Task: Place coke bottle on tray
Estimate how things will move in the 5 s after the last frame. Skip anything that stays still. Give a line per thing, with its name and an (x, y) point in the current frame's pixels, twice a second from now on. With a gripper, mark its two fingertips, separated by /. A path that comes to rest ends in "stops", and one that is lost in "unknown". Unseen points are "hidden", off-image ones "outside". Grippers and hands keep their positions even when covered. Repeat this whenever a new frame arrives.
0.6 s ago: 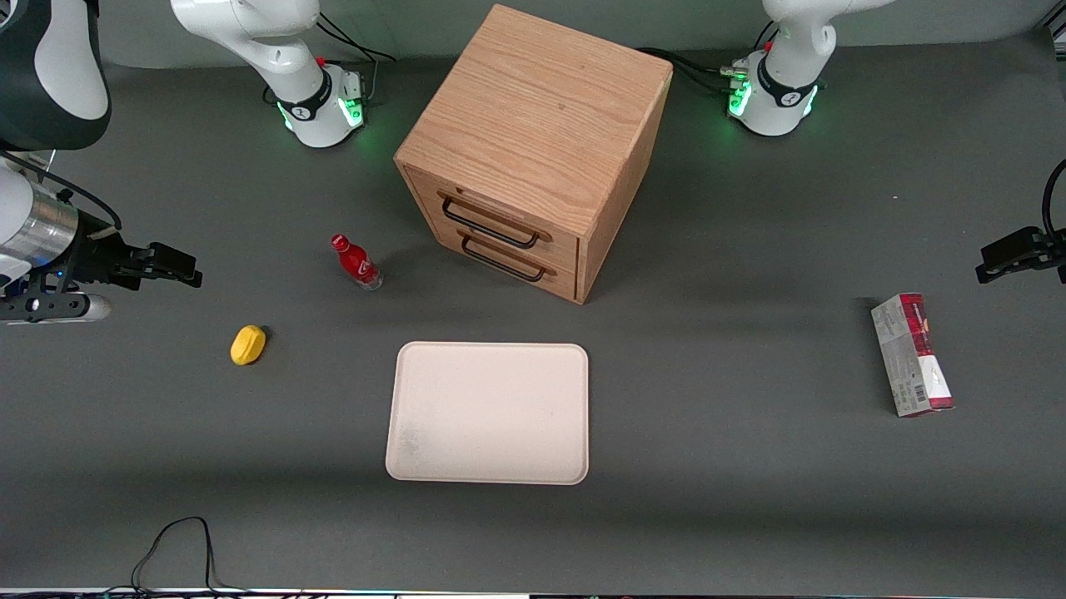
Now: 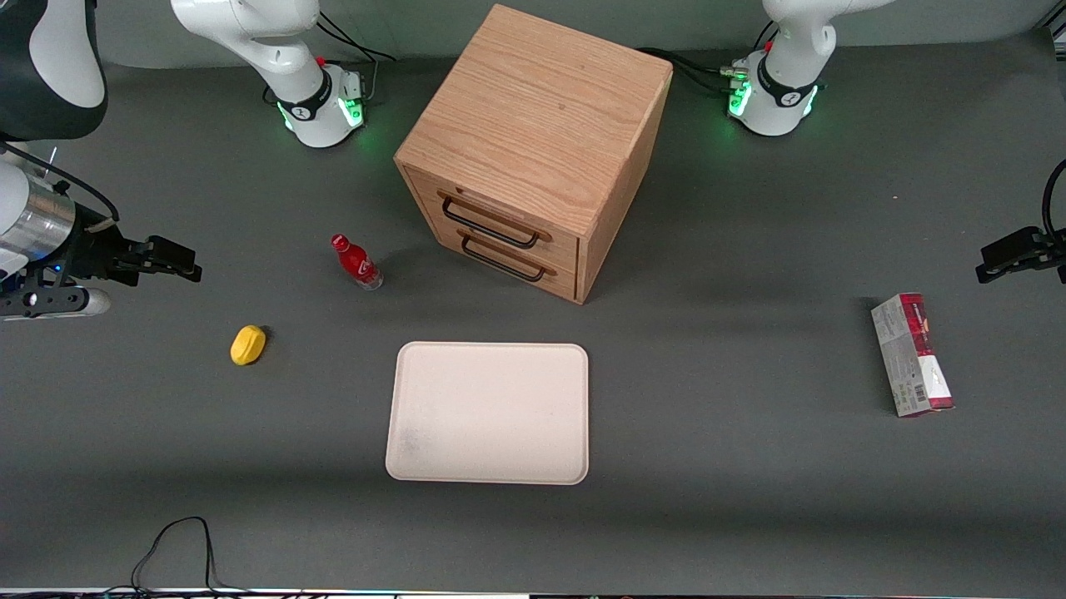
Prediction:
gripper: (141, 280)/(198, 276) (150, 266)/(207, 261) (231, 203)/(292, 200) (240, 178)/(297, 176) (294, 232)/(343, 230) (325, 250)/(370, 248) (326, 249)/(371, 247) (330, 249)/(368, 248) (338, 250)/(362, 249) (342, 251)/(357, 250) (328, 252)/(344, 252)

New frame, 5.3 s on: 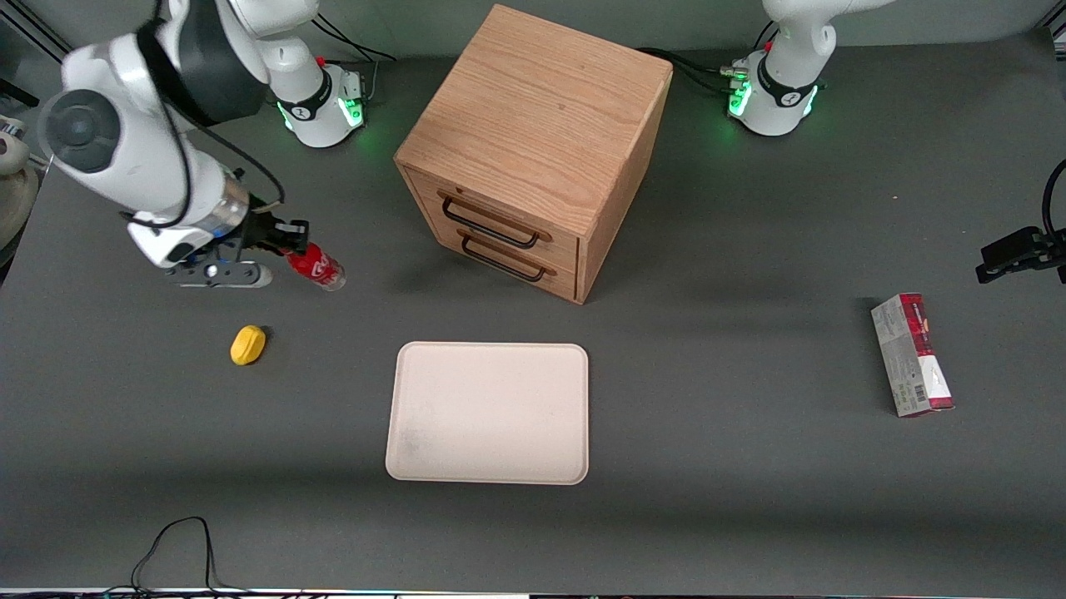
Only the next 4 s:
red coke bottle: (315, 265) (310, 319) (353, 384) (389, 417) (400, 429) stops
gripper: (285, 250)/(304, 250) (264, 304)/(285, 305) (319, 384)/(338, 388) (367, 410)/(384, 414) (377, 425)/(393, 430) (365, 424)/(404, 436) (342, 408)/(391, 422) (267, 350)/(321, 356) (190, 255)/(244, 253)

